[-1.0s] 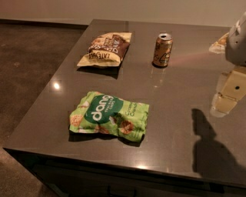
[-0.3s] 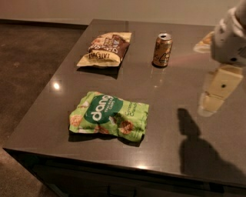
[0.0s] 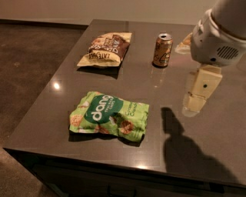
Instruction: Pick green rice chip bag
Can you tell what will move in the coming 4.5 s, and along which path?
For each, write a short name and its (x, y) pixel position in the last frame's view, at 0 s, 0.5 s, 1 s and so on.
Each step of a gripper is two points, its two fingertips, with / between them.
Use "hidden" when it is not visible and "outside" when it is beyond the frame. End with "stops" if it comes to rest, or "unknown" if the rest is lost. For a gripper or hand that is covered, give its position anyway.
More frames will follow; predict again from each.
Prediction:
green rice chip bag: (110, 116) (110, 116) (110, 116) (110, 116) (110, 116) (108, 112) (106, 104) (106, 100) (105, 92) (103, 81)
robot gripper: (189, 114)/(176, 50) (158, 123)/(146, 61) (141, 130)/(129, 71) (135, 134)/(124, 78) (131, 135)/(121, 82) (129, 134)/(122, 94) (125, 127)/(122, 106) (122, 117)/(121, 106) (123, 108)/(122, 98) (123, 98)/(122, 88)

